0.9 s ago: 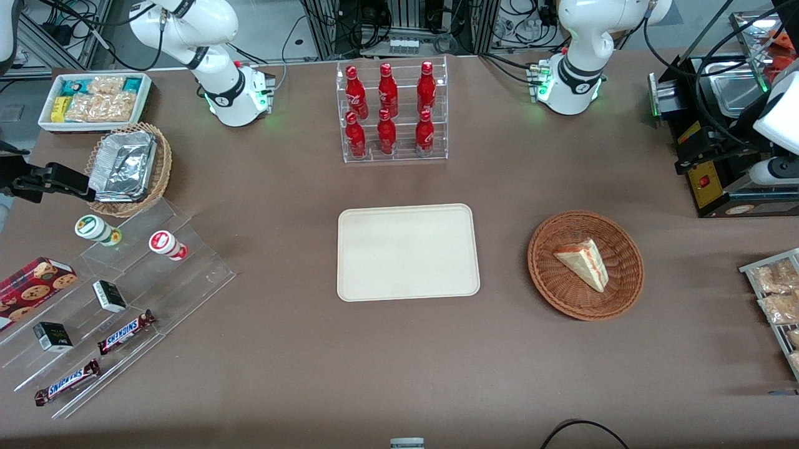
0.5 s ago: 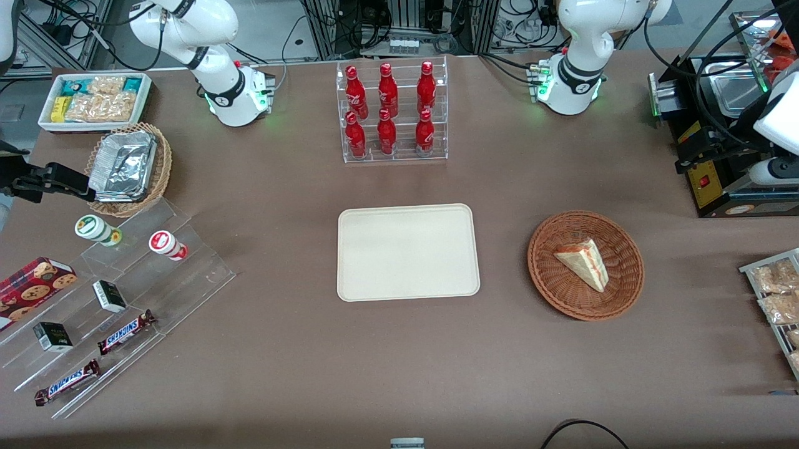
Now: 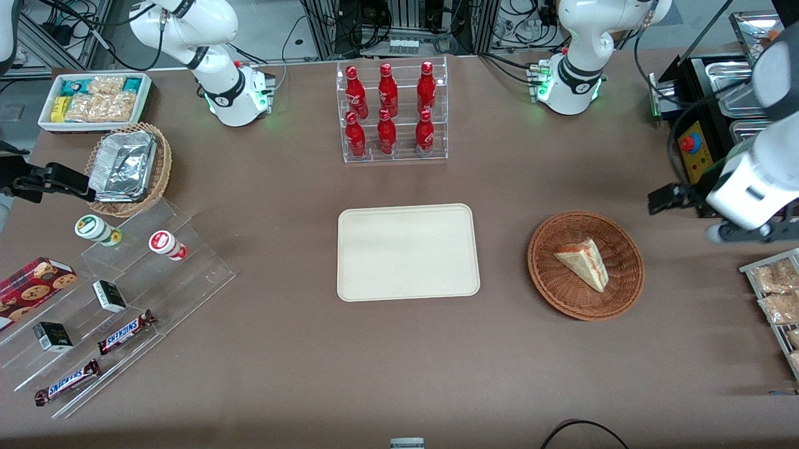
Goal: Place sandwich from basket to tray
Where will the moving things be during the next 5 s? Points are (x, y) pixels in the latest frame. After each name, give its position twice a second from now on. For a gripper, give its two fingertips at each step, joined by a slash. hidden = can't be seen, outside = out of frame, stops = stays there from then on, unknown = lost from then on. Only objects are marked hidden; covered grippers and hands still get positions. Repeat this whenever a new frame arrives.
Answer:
triangular sandwich: (583, 263) (583, 263) (583, 263) (582, 264) (581, 266) (581, 267) (589, 251) (520, 248) (465, 251) (418, 254) (406, 254)
gripper: (653, 209)/(702, 206) (609, 248)/(648, 239) (596, 263)/(622, 244) (578, 266)/(601, 246) (573, 268)/(595, 248) (572, 267)/(586, 255) (588, 248)/(594, 243) (515, 227)/(522, 224) (421, 229)/(429, 228) (403, 238)/(410, 238) (402, 245)/(408, 245)

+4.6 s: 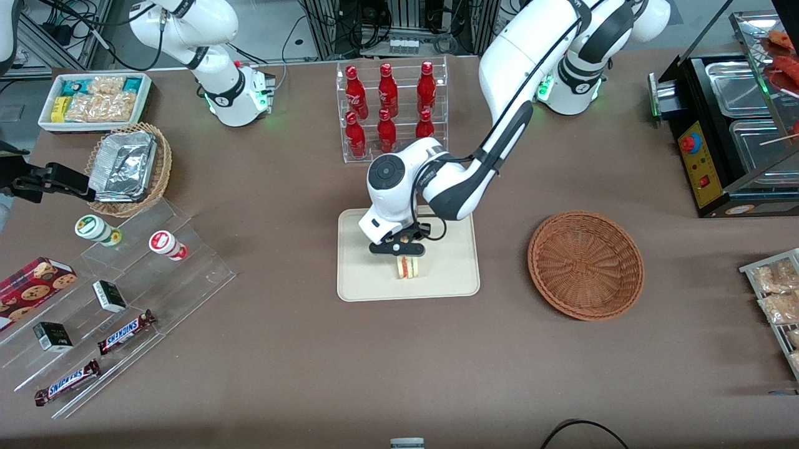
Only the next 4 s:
gripper: (404, 241)/(411, 241) (402, 245)/(409, 245) (388, 246)/(417, 247) (398, 237)/(436, 234) (482, 227)/(526, 221) (571, 199)/(619, 195) (622, 186)/(672, 182) (665, 191)/(717, 184) (689, 195)/(743, 191)

